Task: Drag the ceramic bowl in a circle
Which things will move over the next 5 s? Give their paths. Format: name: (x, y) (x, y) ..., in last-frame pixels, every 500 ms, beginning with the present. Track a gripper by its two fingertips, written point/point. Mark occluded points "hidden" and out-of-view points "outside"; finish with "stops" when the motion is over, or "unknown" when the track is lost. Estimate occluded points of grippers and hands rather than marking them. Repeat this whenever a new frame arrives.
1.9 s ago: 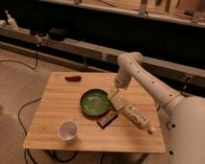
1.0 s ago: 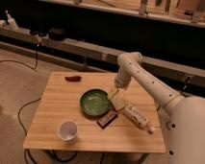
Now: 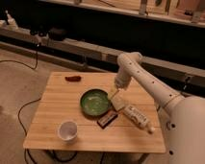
green ceramic bowl: (95, 103) (95, 103) (95, 103) (95, 103) (95, 103) (95, 103) (93, 104) (93, 101) (96, 104) (99, 108) (92, 102)
small dark rectangular box: (107, 119) (107, 119) (107, 119) (107, 119) (107, 119) (107, 119) (107, 119) (107, 119) (108, 122) (109, 125) (109, 125)
robot's right gripper: (125, 92)/(111, 101) (122, 91)/(110, 101) (117, 88)/(107, 100) (114, 88)/(106, 100) (112, 89)/(104, 100) (106, 93)/(103, 98) (102, 94)/(99, 97) (107, 94)/(103, 96) (117, 95)/(113, 97) (111, 99)/(108, 101) (104, 94)/(101, 96)

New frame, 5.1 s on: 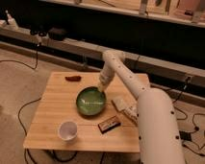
green ceramic bowl: (91, 101) (99, 97) (104, 100) (99, 102) (90, 98) (87, 95) (92, 95) (94, 99) (87, 104) (86, 103) (96, 99)
white rectangular block: (119, 104) (121, 104) (124, 105) stops
white labeled bottle: (138, 118) (139, 119) (142, 120) (144, 121) stops
robot's right gripper: (104, 93)/(100, 95) (113, 90)/(109, 92) (121, 94)/(117, 96) (109, 93)/(105, 96) (101, 91)/(100, 91) (99, 88)/(98, 89) (106, 89)/(105, 89) (109, 93)/(108, 94) (100, 100)/(100, 100) (98, 94)/(97, 95) (112, 91)/(111, 91)

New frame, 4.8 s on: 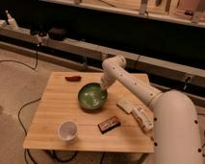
green ceramic bowl: (93, 97) (100, 104) (91, 112) (84, 100) (97, 92) (102, 102) (90, 109) (83, 105) (86, 105) (90, 107) (88, 107)
robot's right gripper: (107, 91)/(106, 91) (113, 95)/(112, 96) (102, 101)/(101, 101) (96, 93)/(96, 93) (111, 87)/(110, 88) (118, 95)/(117, 95) (101, 101)/(100, 101) (95, 97)/(94, 97) (105, 91)/(104, 92) (108, 97)/(108, 98) (100, 100)/(99, 100)

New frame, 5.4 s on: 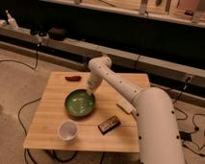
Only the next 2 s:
green ceramic bowl: (80, 103) (86, 95) (85, 99) (84, 104) (83, 107)
robot's right gripper: (92, 95)/(92, 96) (100, 90)/(99, 90) (110, 94)/(109, 95) (102, 99)/(101, 99) (94, 97)/(93, 97)

